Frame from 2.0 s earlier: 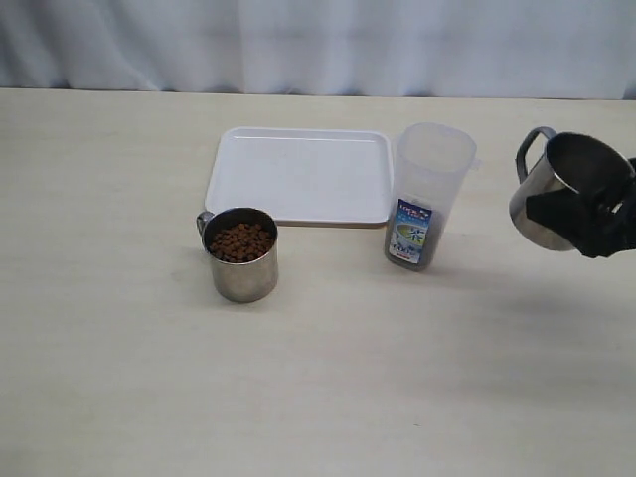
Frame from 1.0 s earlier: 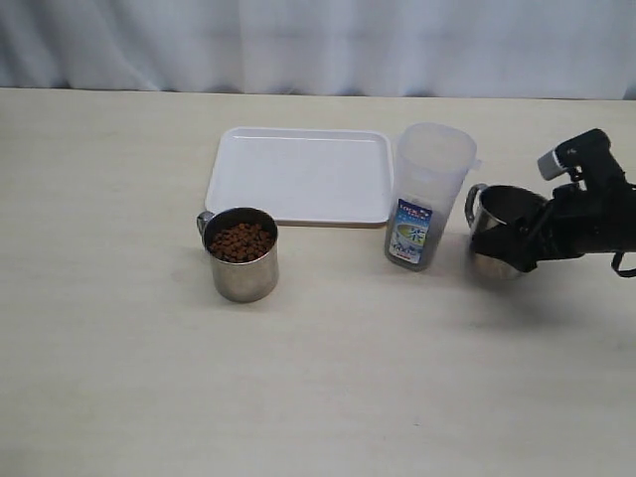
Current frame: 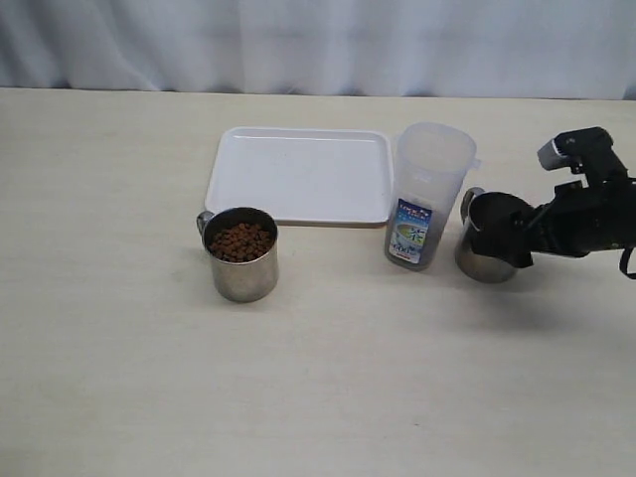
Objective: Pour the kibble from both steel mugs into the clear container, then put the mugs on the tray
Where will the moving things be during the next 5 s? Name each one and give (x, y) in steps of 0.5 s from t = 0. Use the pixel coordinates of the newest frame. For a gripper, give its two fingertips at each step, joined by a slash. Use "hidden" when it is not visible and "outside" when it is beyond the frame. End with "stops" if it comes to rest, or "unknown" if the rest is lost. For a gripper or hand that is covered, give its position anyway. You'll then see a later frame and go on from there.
robot's right gripper: (481, 244)/(520, 230) (565, 172)/(572, 170) outside outside outside outside outside outside outside stops

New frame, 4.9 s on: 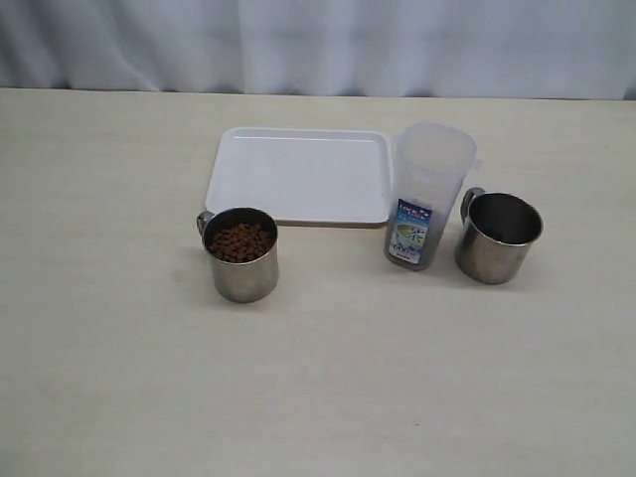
steel mug: (241, 254) (241, 254) (241, 254) (241, 254) (241, 254) (236, 243) (238, 221) (271, 155) (303, 88) (362, 80) (390, 81)
robot's left gripper: outside outside (165, 259)/(168, 262) (207, 266)/(228, 316) (267, 254)/(284, 304) (283, 244)/(299, 290) (285, 240)/(301, 278) (289, 218)/(304, 262) (333, 98)/(364, 151) (419, 92)/(447, 148) (453, 89)/(466, 152)

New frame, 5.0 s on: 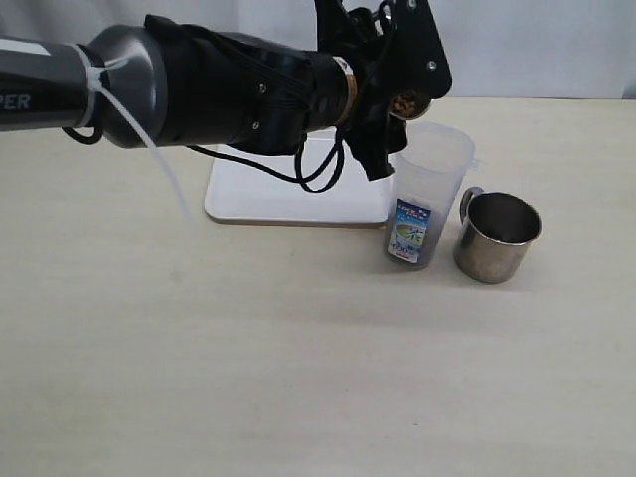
steel mug: (390, 81) (397, 78) (402, 78) (407, 77) (410, 75) (412, 73) (413, 71) (414, 69) (417, 66) (421, 61) (423, 61)
robot's left gripper: (453, 89)/(466, 152) (467, 75)/(468, 141) (473, 77)/(465, 143) (485, 81)/(468, 146) (496, 84)/(471, 148) (501, 82)/(474, 144) (504, 78)/(472, 138) (509, 80)/(472, 138) (512, 82)/(473, 139) (524, 71)/(483, 128) (528, 77)/(480, 128)

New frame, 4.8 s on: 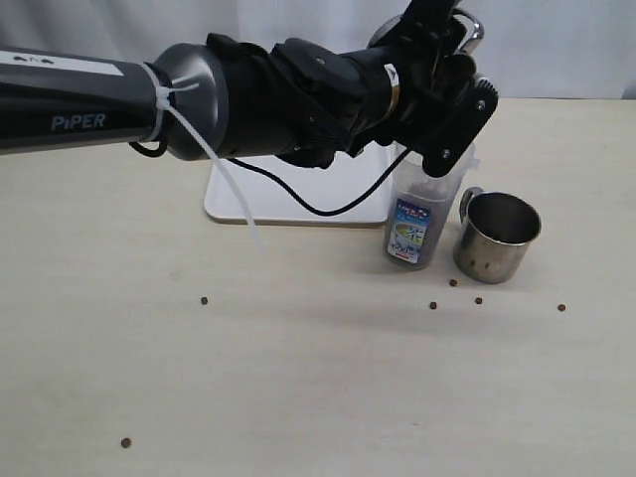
steel mug: (422, 62) (423, 61) (423, 60) (425, 60) (432, 61) (435, 62) (437, 61) (436, 58) (427, 53) (323, 66) (262, 108)
robot's left gripper: (526, 76)/(482, 130) (526, 75)/(476, 124) (528, 77)/(475, 122) (533, 79)/(478, 123) (546, 86)/(486, 125) (549, 91)/(483, 121) (565, 100)/(494, 123) (555, 92)/(486, 116) (537, 75)/(477, 116) (420, 45)/(415, 109) (306, 116)/(328, 149)

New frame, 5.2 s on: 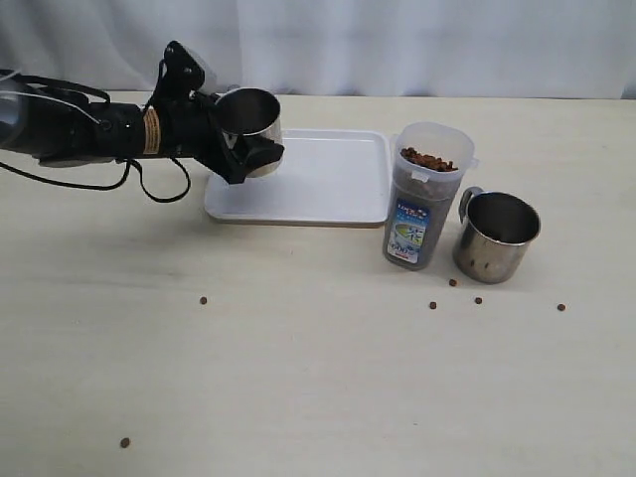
steel mug: (248, 132) (247, 154) stops
robot's left gripper: (312, 143)/(333, 174) (305, 164)/(328, 190) (298, 146)/(326, 177) (291, 90)/(319, 113) (88, 41)/(88, 41) outside outside outside outside outside outside

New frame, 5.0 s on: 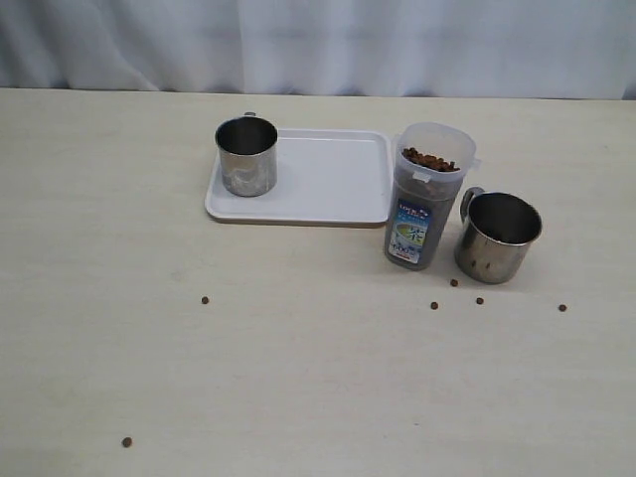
steel mug: (498, 237) (498, 237) (498, 237) (498, 237) (498, 237) (498, 237) (498, 237) (498, 237) (498, 236) (518, 158) (493, 59)
robot's right gripper: outside outside outside outside outside (591, 245)/outside (489, 248)/(548, 240) (490, 233)/(549, 224) (474, 226)/(529, 216) (497, 172)/(549, 163) (496, 46)/(550, 30)

